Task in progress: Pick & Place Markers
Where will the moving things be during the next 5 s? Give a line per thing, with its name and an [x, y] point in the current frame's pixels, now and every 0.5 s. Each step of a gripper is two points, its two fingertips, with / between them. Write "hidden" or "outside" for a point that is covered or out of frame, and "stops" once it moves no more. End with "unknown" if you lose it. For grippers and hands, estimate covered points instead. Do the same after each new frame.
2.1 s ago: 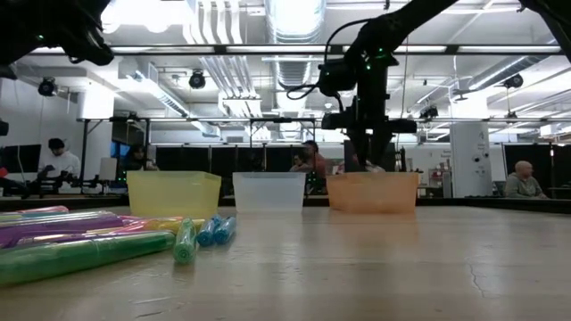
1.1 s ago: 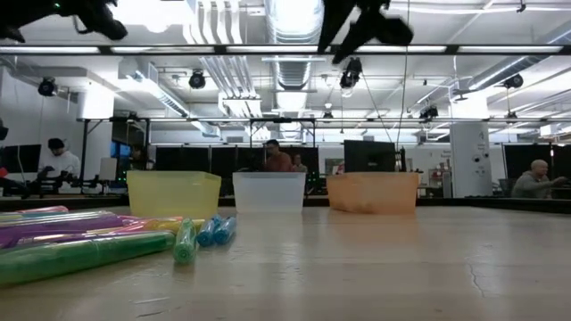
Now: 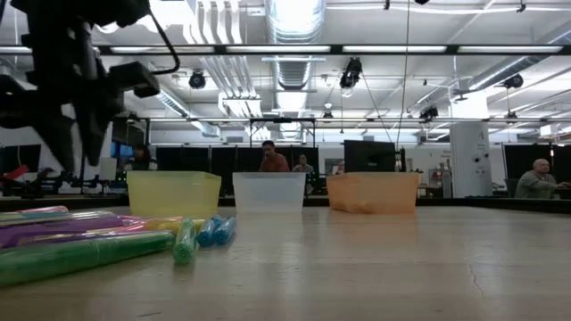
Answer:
red marker: [27, 213] [28, 213] [28, 214] [39, 209] [79, 184] [150, 151] [169, 155] [171, 196] [171, 206] stops
robot's left gripper: [73, 169]/[93, 164] [39, 196]/[61, 196] [29, 223]/[51, 225] [57, 214]/[72, 215] [99, 186]/[108, 185] [177, 138]/[183, 136] [181, 147]/[186, 145] [188, 167]/[200, 164] [158, 143]/[172, 141] [104, 102]/[123, 95] outside
robot's right gripper: outside/[418, 3] outside/[419, 7] outside/[421, 7] outside/[421, 7] outside/[420, 7] outside/[412, 1] outside/[405, 1] outside/[399, 7] outside/[400, 7] outside/[406, 4] outside/[407, 4]

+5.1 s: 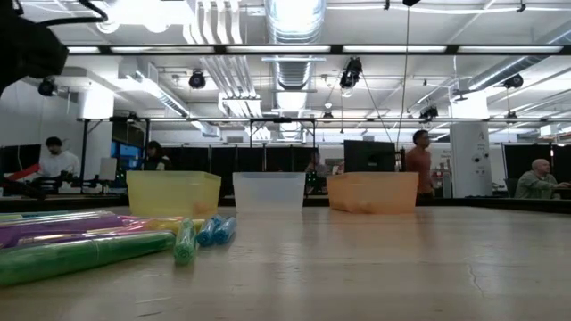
pink marker: hidden hidden hidden hidden hidden hidden [162, 144] [167, 176] [171, 208] stops
robot's left gripper: outside outside outside outside [43, 114]/[49, 109] [149, 109]/[154, 106] [183, 140]/[188, 138] [187, 172]/[194, 170] [185, 171]/[197, 167] [185, 124]/[197, 117] [165, 77]/[177, 64]
robot's right gripper: outside/[406, 4] outside outside outside/[365, 2] outside outside stops

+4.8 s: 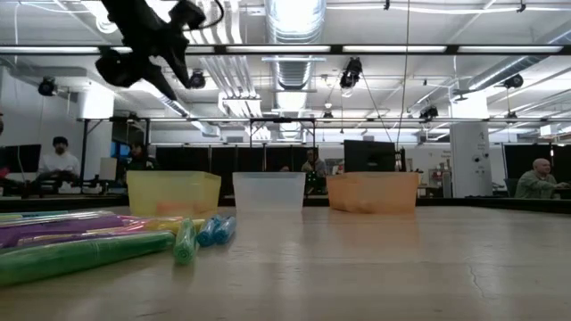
teal marker: [20, 218] [20, 218] [20, 218] [20, 218] [20, 218] [19, 217] [18, 217] [18, 215] [43, 162] [129, 129] [173, 158]
robot's left gripper: [179, 94]/[191, 83] [125, 57]/[138, 40] [2, 49]/[13, 26] outside outside outside outside outside [52, 170]/[57, 166] [170, 124]/[175, 121] [186, 152]/[191, 150]

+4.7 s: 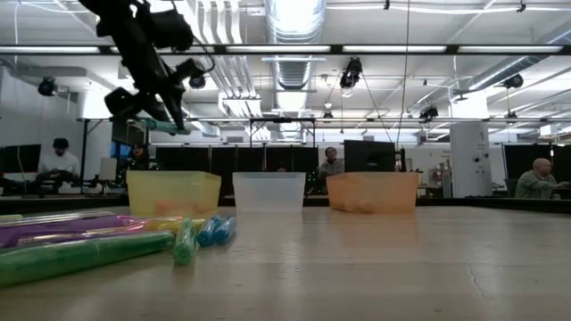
pink marker: [171, 208] [168, 208] [161, 208] [152, 208] stops
teal marker: [166, 127] [177, 179] [183, 204] stops
yellow marker: hidden hidden hidden hidden hidden hidden hidden hidden hidden [131, 128] [159, 143]
robot's left gripper: [179, 130]/[184, 127] [190, 165]/[197, 163] [183, 159]/[197, 153] [139, 93]/[154, 81] outside outside outside outside outside [115, 126]/[121, 123] [181, 138]/[185, 135]

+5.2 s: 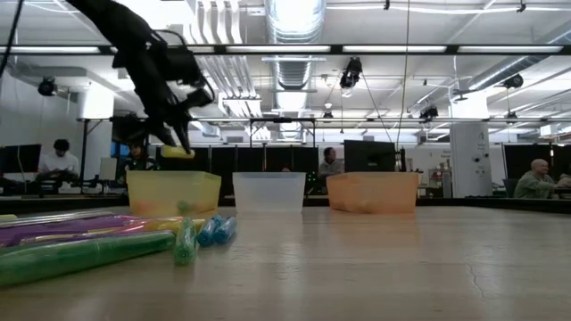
yellow marker: [178, 152] [175, 203] stops
yellow marker: [4, 218] [4, 218] [4, 218] [4, 218] [4, 218] [4, 218] hidden [1, 206] [38, 173] [109, 149] [151, 165]
robot's left gripper: [184, 154]/[189, 151] [182, 176]/[196, 169] [183, 128]/[197, 118] [131, 78]/[149, 59] [9, 123]/[34, 100] outside outside outside [38, 170]/[45, 169] [168, 133]/[175, 130] [188, 151]/[195, 148]

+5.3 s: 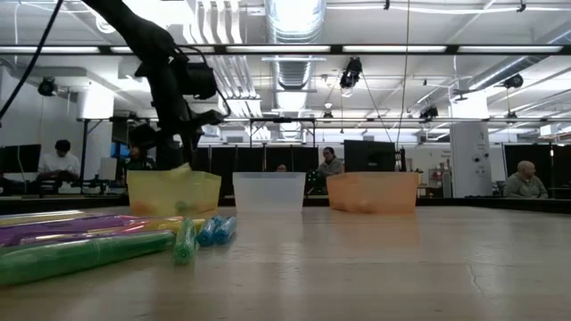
yellow marker: [176, 174] [170, 204] stops
blue marker: hidden hidden hidden hidden hidden hidden hidden hidden [31, 141] [101, 115] [161, 134]
robot's left gripper: [187, 169]/[195, 166] [182, 161]/[195, 155] [163, 109]/[176, 99] [153, 57]/[167, 37] [88, 108]/[110, 89] [47, 192]/[71, 185] [21, 237]/[42, 235] [29, 227]/[35, 226] [66, 130]/[74, 125] [161, 121]/[167, 118] [180, 150]/[185, 147]

